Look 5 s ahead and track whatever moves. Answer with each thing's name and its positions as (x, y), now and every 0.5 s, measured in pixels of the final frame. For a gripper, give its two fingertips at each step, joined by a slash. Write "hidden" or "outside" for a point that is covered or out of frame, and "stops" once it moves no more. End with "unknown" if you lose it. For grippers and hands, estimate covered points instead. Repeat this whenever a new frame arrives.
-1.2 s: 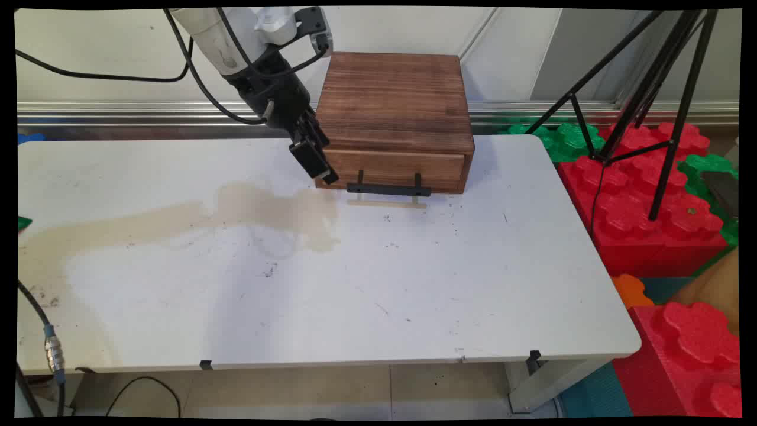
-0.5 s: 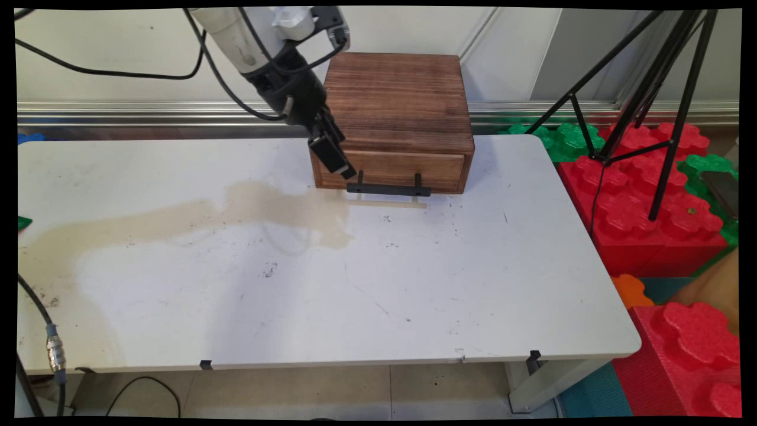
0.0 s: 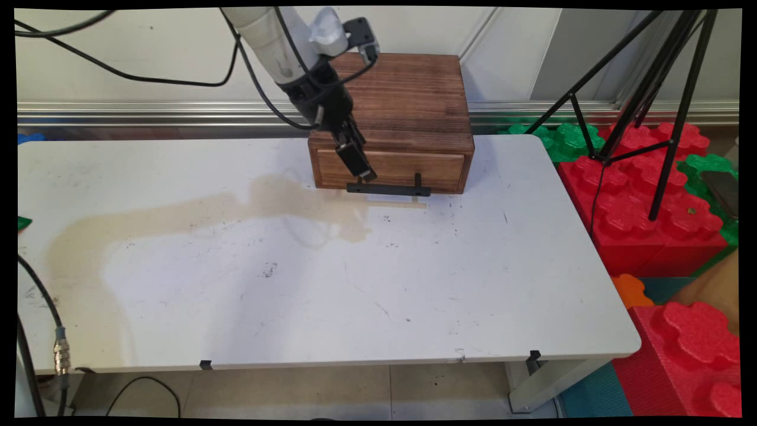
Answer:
wooden drawer with black handle: (393, 127) (393, 127) (393, 127) (393, 127) (393, 127) (393, 127) (393, 129) (392, 134) (391, 141) (391, 149) (390, 157)
black robot gripper: (370, 179)/(362, 143) (378, 190)/(371, 157) (380, 202)/(376, 168) (382, 210)/(379, 175) (383, 215)/(382, 180) (384, 219)/(383, 184) (385, 224)/(385, 190) (386, 231)/(387, 197) (387, 241)/(388, 205) (387, 252)/(388, 215) (387, 263)/(388, 225)

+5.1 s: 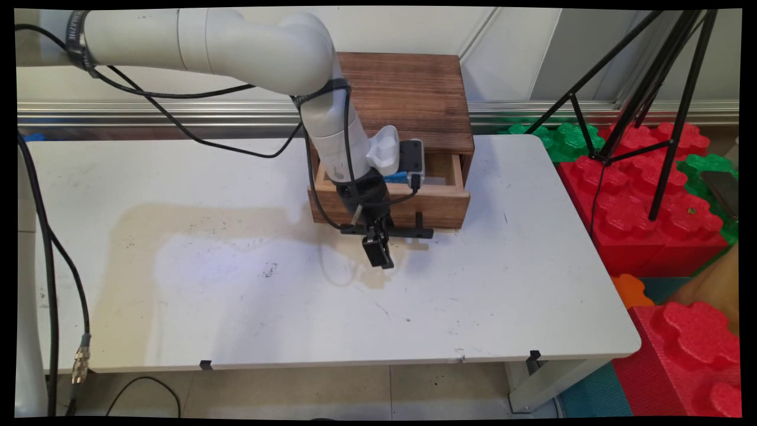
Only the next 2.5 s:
wooden drawer with black handle: (390, 159) (390, 167) (389, 175) (389, 183) (388, 193) (388, 201)
black robot gripper: (387, 266)/(388, 227) (387, 278)/(389, 237) (387, 290)/(389, 247) (387, 301)/(389, 257) (386, 315)/(388, 269) (384, 327)/(388, 279)

